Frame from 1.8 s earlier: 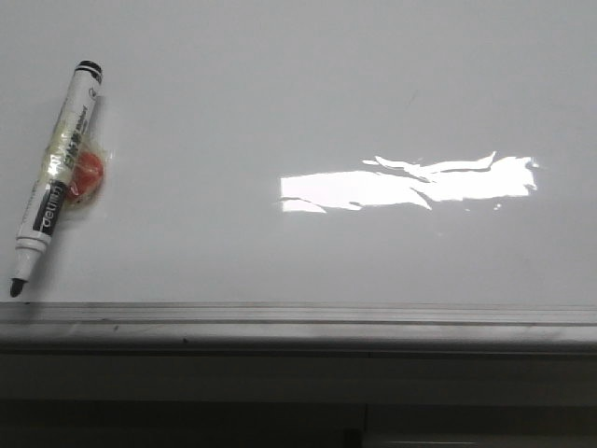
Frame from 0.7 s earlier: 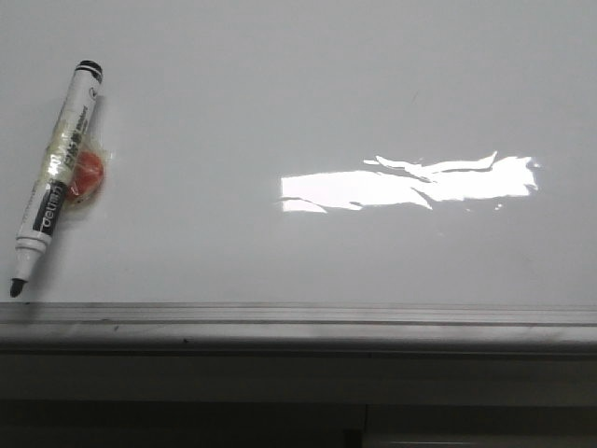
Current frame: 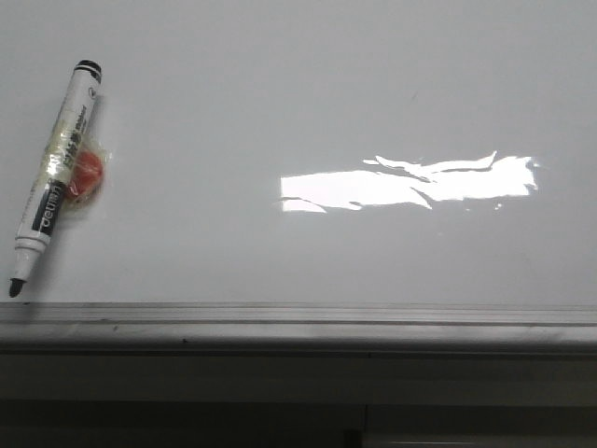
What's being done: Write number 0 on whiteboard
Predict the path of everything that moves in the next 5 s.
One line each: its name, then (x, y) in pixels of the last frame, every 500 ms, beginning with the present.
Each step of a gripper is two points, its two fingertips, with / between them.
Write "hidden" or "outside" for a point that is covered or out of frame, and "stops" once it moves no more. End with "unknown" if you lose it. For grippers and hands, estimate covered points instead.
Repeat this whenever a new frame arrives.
white marker with red magnet: (62, 170) (62, 170) (62, 170) (62, 170) (62, 170) (62, 170) (65, 146) (70, 116) (89, 115) (131, 157) (154, 175)
left gripper: outside outside outside outside outside (49, 187)/(39, 193) (56, 186)/(44, 186) (64, 185)/(49, 176) (81, 199)/(62, 175) (110, 235)/(88, 187) (125, 253)/(105, 189)
right gripper: outside outside outside outside outside outside outside outside (500, 183)/(510, 201) (281, 164)/(294, 168) (200, 153)/(213, 152)

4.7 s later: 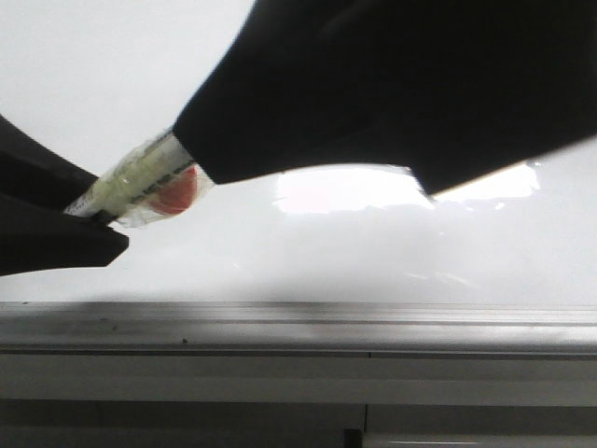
white marker with red magnet: (147, 174) (158, 176) (169, 179) (158, 169) (168, 168) (300, 147) (382, 131) (349, 130) (328, 120) (353, 71) (401, 75)
left gripper: (121, 249)/(98, 191) (128, 256)/(109, 187) (134, 263)/(120, 182) (27, 254)/(24, 114) outside outside outside outside outside outside outside
right gripper: (193, 156)/(207, 154) (205, 151)/(217, 151) (216, 147)/(227, 148) (206, 131)/(219, 136) (216, 132)/(228, 136) (371, 100)/(379, 106) (465, 78)/(472, 84) (418, 85)/(426, 90) (385, 81)/(395, 86) (409, 35)/(419, 41) (469, 49)/(477, 54)

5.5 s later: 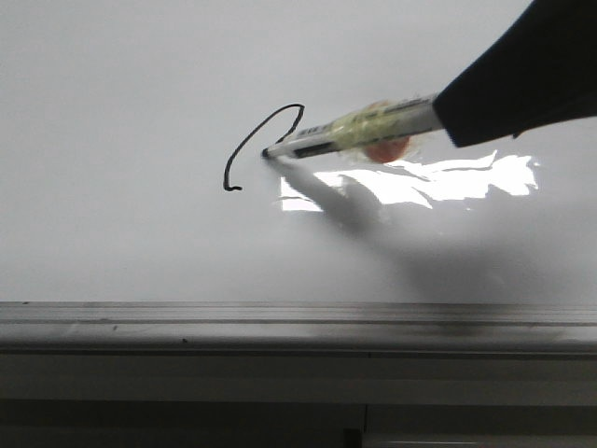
white marker with red magnet: (371, 129) (321, 109) (260, 93) (189, 70) (115, 41) (62, 8) (94, 20) (121, 23) (127, 88) (103, 115) (93, 106)
left gripper: outside outside outside outside (48, 124)/(41, 39) (49, 130)/(32, 55) (69, 120)/(45, 70) (120, 127)/(91, 107) (137, 170)/(113, 174) (117, 185)/(96, 195) (109, 172)/(89, 185)
right gripper: (445, 124)/(453, 124) (406, 91)/(415, 95) (327, 62)/(338, 65) outside outside outside outside outside outside outside outside

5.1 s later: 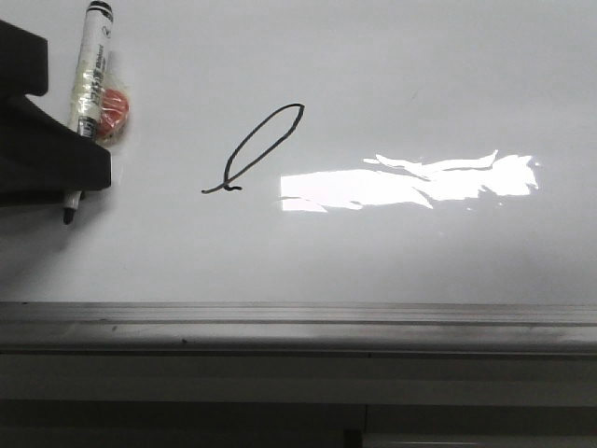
left gripper: (108, 169)/(89, 182) (124, 146)/(86, 173) (20, 93)/(0, 154) outside outside outside outside outside outside outside outside

